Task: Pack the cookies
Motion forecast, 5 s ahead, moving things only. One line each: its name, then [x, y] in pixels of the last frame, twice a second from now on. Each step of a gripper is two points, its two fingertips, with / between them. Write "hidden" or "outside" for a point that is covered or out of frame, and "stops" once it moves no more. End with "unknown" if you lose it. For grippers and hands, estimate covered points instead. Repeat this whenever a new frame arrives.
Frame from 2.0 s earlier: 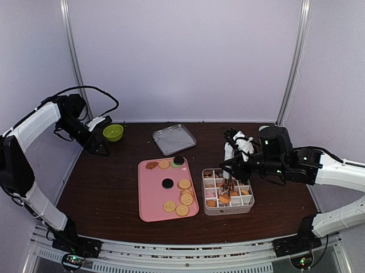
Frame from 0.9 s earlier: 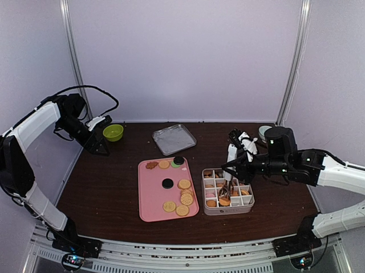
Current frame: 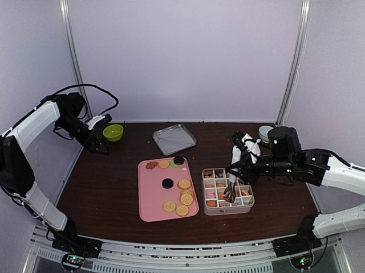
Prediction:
metal tongs with white handles: [233, 175] [219, 168] [177, 173] [163, 183] [166, 184] [175, 179] [207, 167] [247, 180] [244, 179] stops
round golden cookie: [169, 206] [169, 206] [169, 206] [170, 206] [170, 205] [175, 199] [203, 189] [248, 199] [243, 198] [238, 197] [237, 199]
robot's right gripper: [226, 169]/[230, 165] [216, 165]/[221, 158] [161, 171]/[166, 163] [152, 181]/[158, 172] [155, 186]/[161, 177] [162, 175]/[165, 171] [214, 154]/[217, 150] [241, 175]/[244, 170] [236, 174]/[239, 169] stops

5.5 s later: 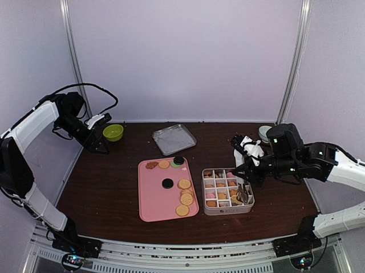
metal tongs with white handles: [241, 177] [239, 177] [239, 172] [226, 165] [196, 169] [177, 174] [177, 181] [177, 187] [184, 190] [184, 190] [173, 184]
robot's right gripper: [233, 172]/[236, 167] [231, 174]/[234, 169] [232, 167]/[237, 160] [213, 155]/[217, 149] [167, 176]/[171, 169] [168, 167]/[174, 160] [166, 180]/[172, 172] [168, 183]/[174, 175] [177, 187]/[183, 180] [175, 186]/[181, 179] [160, 180]/[165, 175]

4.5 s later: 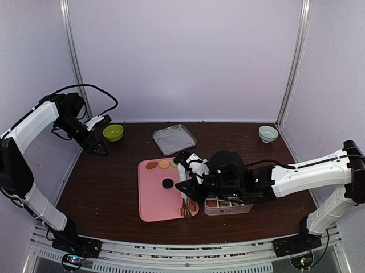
metal tongs with white handles: [185, 191] [173, 184] [167, 180] [175, 183] [181, 185] [176, 185] [162, 175] [160, 171] [158, 170] [158, 172] [160, 175]
round golden cookie: [184, 210] [184, 210] [184, 210] [184, 210] [184, 210] [178, 211] [171, 212] stops
robot's left gripper: [99, 148]/[108, 155] [98, 148]/[108, 155] [99, 148]/[108, 155] [100, 147]/[108, 154] [100, 148]/[108, 154] [100, 148]/[108, 154] [100, 147]/[108, 154] [130, 145]/[136, 154] [145, 145]/[151, 154] [150, 148]/[155, 157] [147, 151]/[153, 162]
robot's right gripper: [176, 186]/[182, 179] [161, 181]/[166, 175] [156, 173]/[160, 168] [177, 176]/[181, 172] [173, 178]/[177, 175] [166, 180]/[170, 176] [153, 167]/[157, 163] [151, 164]/[155, 161] [148, 162]/[152, 158] [148, 168]/[153, 163] [155, 173]/[159, 168]

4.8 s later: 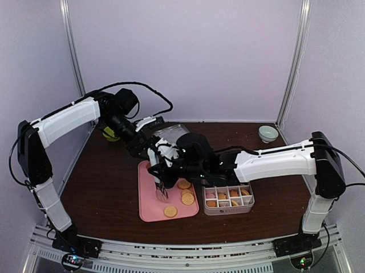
metal tongs with white handles: [157, 173] [165, 179] [161, 178] [163, 182] [167, 185] [170, 186] [171, 188] [172, 191] [182, 188] [210, 174] [238, 160]
round golden cookie: [171, 212] [171, 212] [171, 212] [171, 212] [171, 212] [171, 212] [171, 212] [171, 212] [180, 207] [206, 193] [232, 180]
robot's left gripper: [150, 150]/[155, 160] [133, 146]/[140, 157] [126, 148]/[134, 160] [125, 149]/[132, 162] stops
robot's right gripper: [150, 170]/[154, 165] [157, 174]/[161, 169] [152, 172]/[158, 166] [152, 180]/[158, 173] [159, 182]/[166, 174] [161, 182]/[168, 175] [159, 182]/[165, 174] [158, 184]/[164, 176] [169, 189]/[174, 182] [177, 184]/[181, 179] [233, 154]/[238, 150]

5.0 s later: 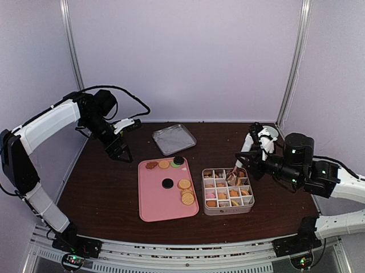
metal tongs with white handles: [241, 161] [246, 168] [251, 176] [244, 165] [235, 155] [174, 159] [156, 183] [152, 190] [152, 195] stops
round golden cookie: [235, 181] [242, 188] [249, 196] [248, 199] [247, 202] stops
robot's left gripper: [124, 149]/[131, 161] [125, 149]/[131, 161] [125, 149]/[131, 161] [125, 148]/[131, 161] [115, 144]/[123, 154] [105, 149]/[115, 158] [101, 150]/[111, 158] [101, 144]/[112, 151] [116, 135]/[128, 141] [147, 135]/[161, 139] [149, 142]/[163, 145]
robot's right gripper: [236, 155]/[240, 151] [247, 167]/[251, 163] [245, 170]/[251, 165] [246, 169]/[252, 164] [232, 148]/[239, 142] [155, 159]/[162, 154] [143, 175]/[150, 169] [138, 184]/[145, 178] [151, 162]/[167, 155] [205, 149]/[225, 145] [206, 140]/[225, 137]

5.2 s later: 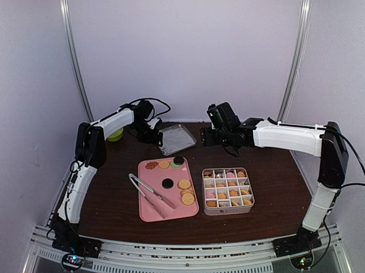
metal tongs with white handles: [152, 195] [152, 195] [152, 195] [152, 195] [152, 195] [151, 195] [152, 201] [153, 210] [154, 217] stops
pink tray of cookies: [168, 189] [168, 189] [168, 189] [168, 189] [168, 189] [168, 190] [168, 194] [169, 201] [169, 206] stops
square metal tin lid: [175, 139] [173, 141] [171, 142] [170, 143] [170, 143] [165, 143] [156, 147] [145, 154] [141, 152] [150, 137] [158, 124]
robot's left gripper: [150, 143]/[162, 146] [152, 145]/[162, 148] [147, 149]/[154, 153] [142, 146]/[150, 150] [148, 145]/[158, 147] [145, 148]/[151, 151] [127, 152]/[132, 153] [123, 154]/[124, 154] [126, 141]/[126, 141] [134, 121]/[134, 121] [139, 109]/[139, 109]
robot's right gripper: [202, 136]/[220, 133] [202, 139]/[220, 137] [185, 133]/[202, 132] [189, 137]/[201, 138] [195, 146]/[209, 146] [197, 137]/[211, 138] [199, 139]/[213, 141] [200, 141]/[212, 143] [198, 144]/[211, 146] [184, 137]/[198, 141] [172, 130]/[184, 135]

